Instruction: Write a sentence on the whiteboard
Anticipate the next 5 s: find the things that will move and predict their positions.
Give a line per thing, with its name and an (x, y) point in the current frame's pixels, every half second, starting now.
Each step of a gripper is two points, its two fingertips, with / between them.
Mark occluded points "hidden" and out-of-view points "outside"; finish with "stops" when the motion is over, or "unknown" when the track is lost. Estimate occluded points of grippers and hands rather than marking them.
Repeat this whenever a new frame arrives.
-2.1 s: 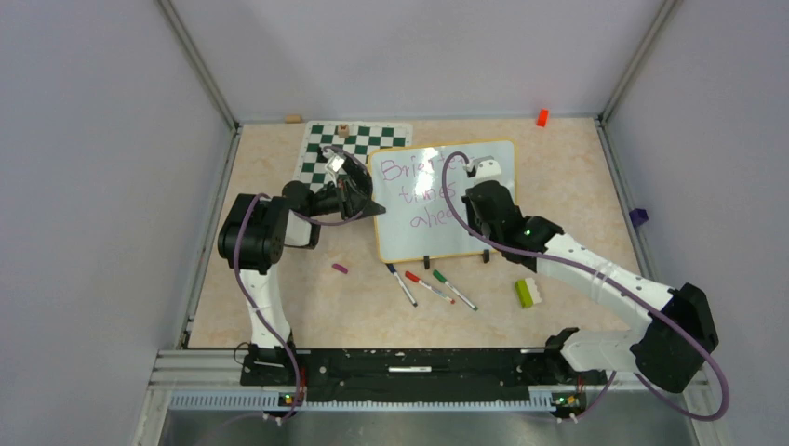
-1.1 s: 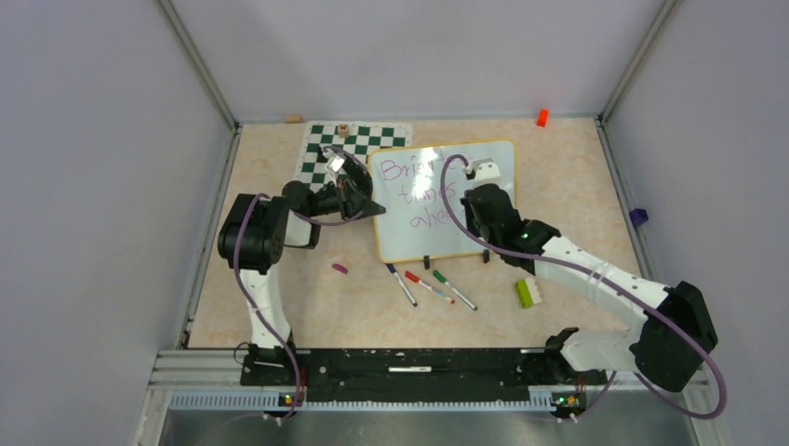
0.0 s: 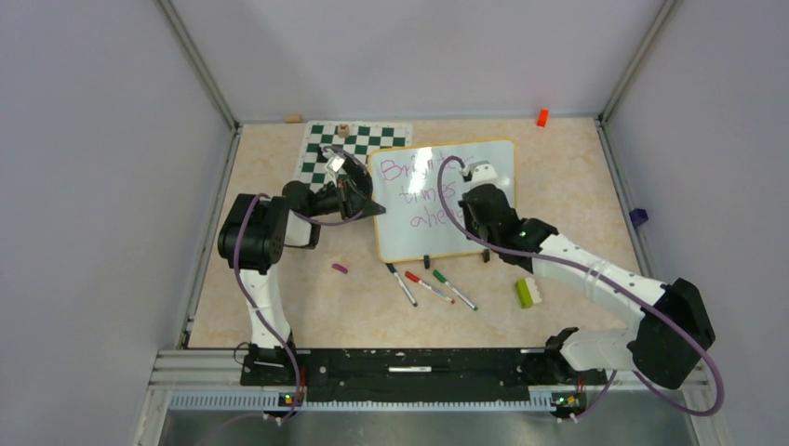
robot's left gripper: (385, 208)/(385, 208) (386, 207)/(386, 207) (386, 207)/(386, 207) (386, 207)/(386, 207) (386, 207)/(386, 207) (386, 207)/(386, 207) (386, 207)/(386, 208) (385, 208)/(385, 216) (368, 207)/(371, 217) (347, 206)/(358, 219) (291, 224)/(316, 214)
robot's right gripper: (469, 218)/(472, 217) (470, 206)/(472, 206) (469, 202)/(471, 202) (469, 210)/(472, 210) (473, 213)/(475, 212) (473, 212)/(476, 211) (476, 214)/(478, 214) (489, 213)/(491, 213) stops

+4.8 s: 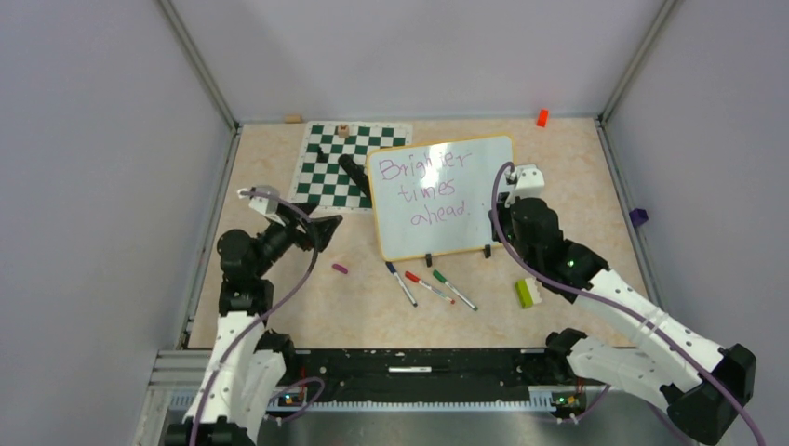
purple marker: hidden hidden hidden (505, 221) (505, 221) (499, 223) (466, 238) (432, 254) (409, 264) (405, 266) (402, 266)
purple marker cap: (340, 267) (340, 267) (340, 267) (340, 267) (341, 269) (343, 269) (354, 263) (364, 258) (371, 254) stops
robot's left gripper: (315, 204)/(339, 214) (295, 261)/(312, 239) (324, 275)/(338, 253) (326, 281)/(337, 262) (333, 275)/(338, 266) (341, 269)/(341, 269) (365, 258)/(365, 258) stops
robot's right gripper: (493, 211)/(495, 211) (494, 213)/(497, 212) (500, 212)/(503, 212) (499, 216)/(501, 216) (499, 215)/(501, 215) (491, 219)/(494, 219) (445, 247)/(447, 246) (414, 262)/(415, 261) (400, 258)/(401, 256) (397, 262)/(398, 260) (393, 259)/(395, 258)

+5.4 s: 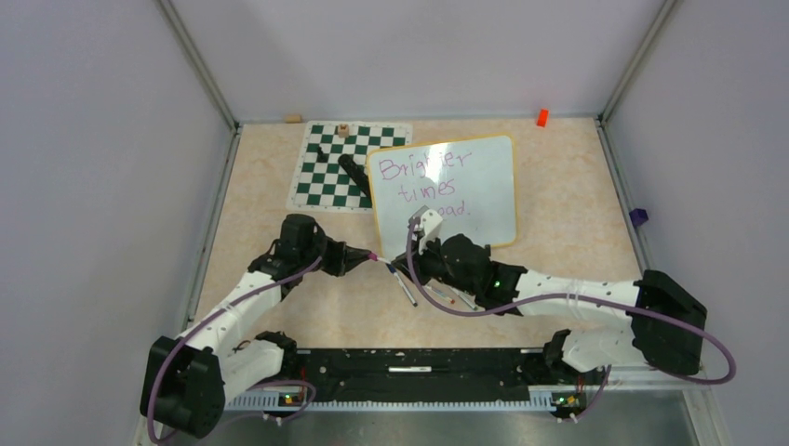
purple marker: (399, 265) (401, 265) (401, 265) (400, 265) (399, 257) (401, 253) (426, 259) (439, 272) (439, 276) (441, 283) (441, 283)
purple marker cap: (371, 256) (371, 256) (371, 256) (372, 255) (376, 243) (380, 243) (407, 253) (420, 267) stops
robot's left gripper: (368, 254)/(368, 254) (368, 254)/(368, 254) (369, 254)/(369, 254) (370, 253)/(370, 253) (376, 243)/(376, 243) (383, 242)/(383, 242) (366, 261)/(376, 235) (340, 240)/(364, 226) (315, 235)/(345, 228) (303, 236)/(334, 231) (280, 237)/(315, 232)
robot's right gripper: (393, 261)/(395, 259) (395, 260)/(397, 258) (394, 261)/(396, 259) (393, 261)/(395, 259) (391, 247)/(393, 245) (393, 245)/(395, 243) (415, 250)/(417, 249) (432, 268)/(434, 267) (430, 270)/(433, 269) (446, 253)/(467, 248) (524, 222)/(550, 227)

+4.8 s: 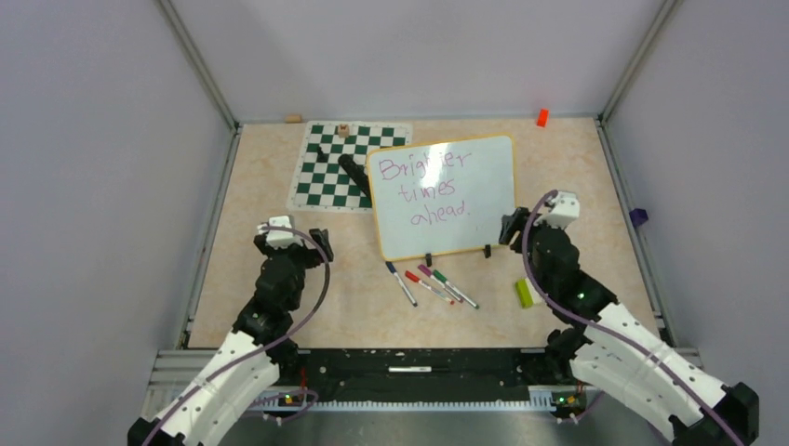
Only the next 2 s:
robot's left gripper: (289, 234)/(324, 230) (266, 241)/(300, 233) (266, 225)/(300, 217) (265, 215)/(298, 207) (266, 215)/(298, 208)
robot's right gripper: (506, 216)/(530, 220) (536, 233)/(564, 237) (536, 218)/(562, 221) (541, 213)/(563, 217) (536, 210)/(572, 218)

